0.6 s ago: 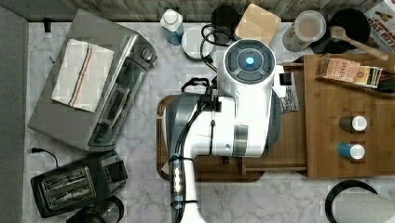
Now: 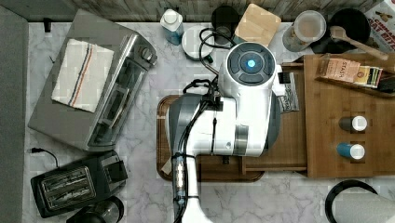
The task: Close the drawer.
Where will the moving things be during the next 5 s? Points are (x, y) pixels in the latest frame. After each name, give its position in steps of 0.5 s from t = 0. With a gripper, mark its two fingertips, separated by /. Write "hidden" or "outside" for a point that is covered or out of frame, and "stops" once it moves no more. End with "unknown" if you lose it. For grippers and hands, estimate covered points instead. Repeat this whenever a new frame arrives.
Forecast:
wooden drawer with black handle: (272, 117) (272, 117) (272, 117) (272, 117) (272, 117) (274, 117) (278, 117) (294, 117) (317, 116) (335, 116) (335, 116)
gray bag of potato chips: (271, 98) (271, 98) (271, 98) (271, 98) (271, 98) (274, 98) (278, 98) (293, 98) (307, 97) hidden hidden
gripper: (235, 102)/(230, 98) (224, 99)/(218, 97) (199, 102)/(194, 102) (197, 117)/(193, 117) (211, 126)/(207, 126) (214, 127)/(210, 128) (222, 120)/(217, 121) (240, 119)/(235, 120) (272, 117)/(267, 118) (285, 117)/(281, 118) (286, 117)/(281, 118)

